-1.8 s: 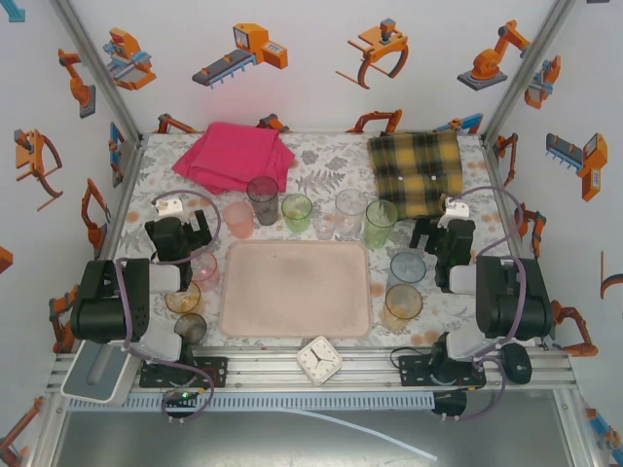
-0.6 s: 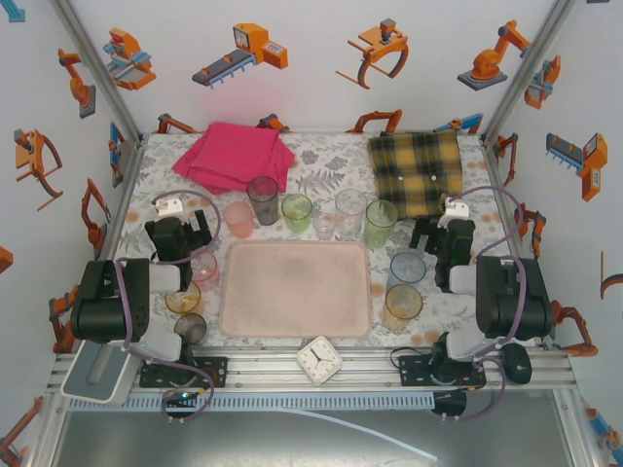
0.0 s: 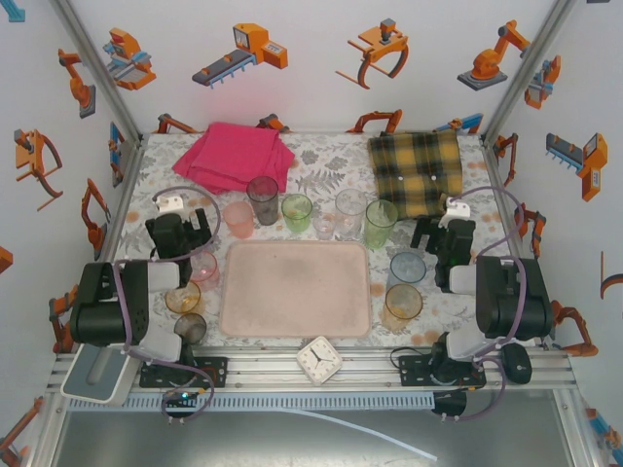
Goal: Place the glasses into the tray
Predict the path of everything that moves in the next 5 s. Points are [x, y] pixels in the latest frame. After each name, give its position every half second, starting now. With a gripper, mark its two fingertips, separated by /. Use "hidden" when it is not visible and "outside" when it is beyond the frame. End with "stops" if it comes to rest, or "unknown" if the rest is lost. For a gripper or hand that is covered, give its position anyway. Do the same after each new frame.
robot's left gripper: [165, 221]/[198, 215] [162, 210]/[196, 205] [158, 194]/[194, 189] [156, 186]/[194, 184] [155, 184]/[194, 184] [158, 184]/[198, 187] [166, 189]/[204, 195] [175, 197]/[211, 207] [183, 197]/[217, 206] stops
robot's right gripper: [424, 222]/[456, 228] [430, 217]/[463, 225] [447, 196]/[482, 207] [448, 184]/[480, 203] [440, 178]/[469, 200] [426, 184]/[453, 202] [399, 195]/[430, 202] [399, 200]/[428, 205] [400, 197]/[423, 201] [398, 198]/[418, 202] [395, 201]/[413, 204]

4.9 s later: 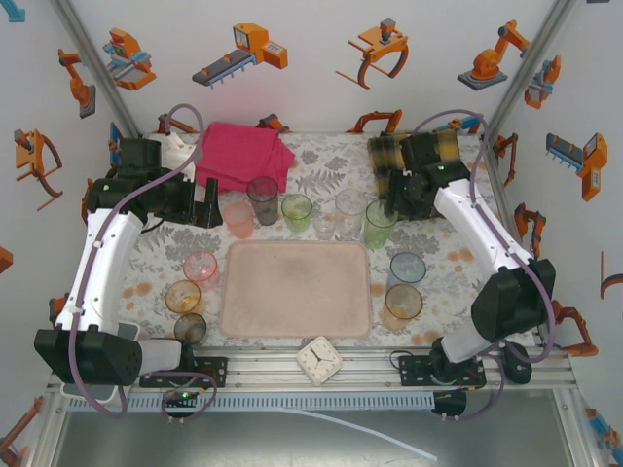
tall green glass: [380, 223] [380, 223] [380, 223] [380, 224] [381, 224] [385, 222] [389, 219] [397, 212] [399, 206] [369, 213] [313, 245]
robot's left gripper: [185, 197]/[219, 205] [185, 198]/[219, 205] [185, 199]/[219, 206] [188, 200]/[221, 207] [188, 200]/[221, 207] [188, 200]/[221, 207] [188, 200]/[221, 207] [188, 200]/[222, 207] [187, 200]/[220, 206] [173, 197]/[209, 200] [153, 194]/[192, 193]
robot's right gripper: [396, 201]/[414, 204] [395, 203]/[410, 205] [397, 207]/[408, 208] [401, 207]/[408, 208] [403, 207]/[405, 207] [406, 205]/[406, 205] [412, 202]/[412, 202] [421, 193]/[421, 193] [426, 188]/[426, 188] [394, 189]/[394, 189] [323, 217]/[323, 217]

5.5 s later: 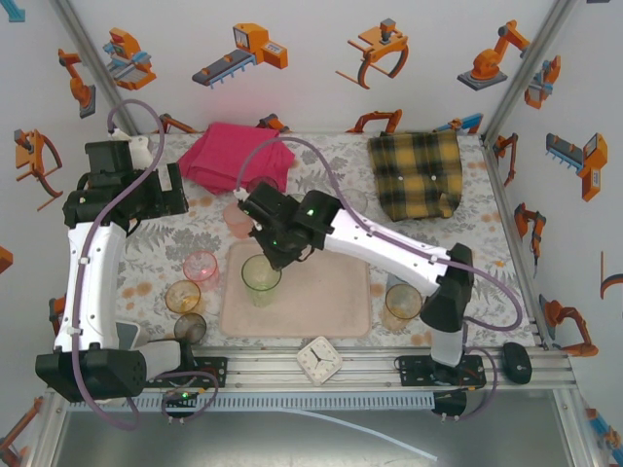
tall green glass: [262, 279] [245, 291] [234, 300] [232, 305] stops
robot's left gripper: [137, 194]/[178, 189] [136, 194]/[177, 189] [135, 194]/[176, 188] [134, 194]/[175, 188] [135, 194]/[175, 188] [136, 194]/[176, 188] [136, 194]/[176, 188] [135, 193]/[175, 187] [134, 191]/[174, 186] [142, 189]/[181, 186] [160, 192]/[197, 195]
robot's right gripper: [271, 249]/[271, 249] [248, 265]/[248, 265] [240, 271]/[240, 271] [238, 277]/[238, 277] [236, 276]/[236, 276] [234, 280]/[236, 279] [227, 283]/[236, 275] [228, 283]/[239, 273] [225, 278]/[237, 267] [278, 217]/[292, 210] [357, 195]/[373, 194]

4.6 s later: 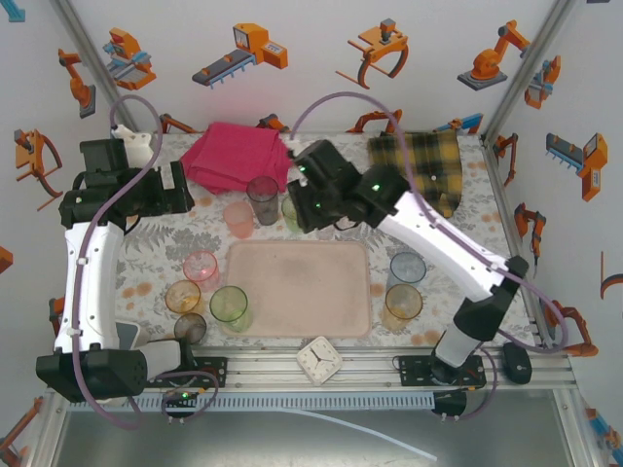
robot's left gripper: [145, 189]/[184, 187] [163, 192]/[200, 196] [168, 197]/[204, 203] [171, 201]/[207, 207] [170, 201]/[207, 208] [171, 202]/[208, 208] stops
robot's right gripper: [298, 206]/[313, 200] [366, 192]/[381, 192] [374, 186]/[389, 187] [372, 188]/[386, 190] [364, 189]/[378, 190] [363, 190]/[376, 190] [363, 191]/[374, 191] [367, 190]/[373, 189] [368, 190]/[373, 189] [370, 189]/[373, 189] [373, 189]/[373, 189]

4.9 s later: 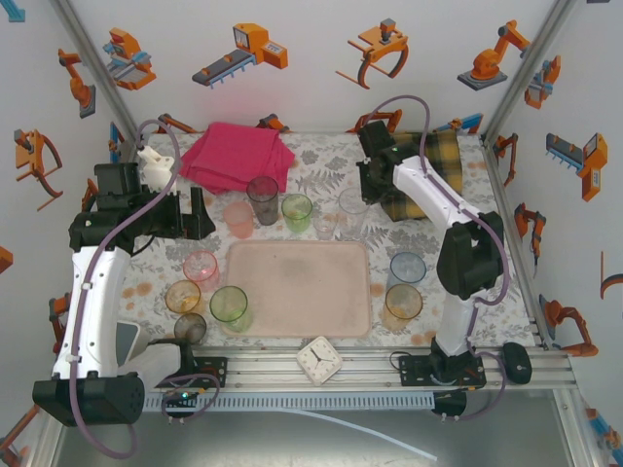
tall clear glass: [352, 211] [358, 208] [363, 204] [356, 206] [301, 231] [268, 252] [252, 263] [245, 266] [240, 268] stops
robot's left gripper: [173, 207]/[208, 211] [172, 207]/[207, 210] [168, 207]/[204, 209] [161, 205]/[198, 206] [157, 205]/[193, 205] [138, 209]/[177, 205] [133, 209]/[171, 200] stops
robot's right gripper: [372, 189]/[372, 189] [384, 185]/[384, 185] [392, 178]/[392, 178] [381, 181]/[381, 181] [322, 195]/[322, 195] [274, 228]/[274, 228] [258, 236]/[258, 236] [246, 238]/[246, 238] [243, 241]/[243, 241] [238, 244]/[238, 244] [237, 247]/[238, 246]

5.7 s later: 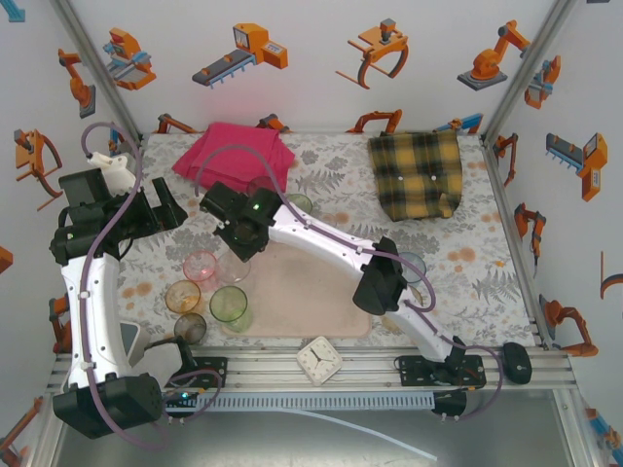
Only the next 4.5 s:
robot's left gripper: [137, 209]/[174, 200] [138, 209]/[174, 201] [138, 209]/[175, 201] [138, 209]/[175, 201] [138, 210]/[174, 201] [143, 208]/[179, 202] [149, 207]/[185, 202] stops
robot's right gripper: [239, 245]/[240, 244] [239, 245]/[241, 243] [236, 247]/[243, 241] [233, 244]/[243, 236] [255, 215]/[267, 207] [386, 193]/[402, 191] [429, 241]/[444, 243] [427, 254]/[441, 257] [428, 254]/[439, 258] [427, 254]/[434, 256]

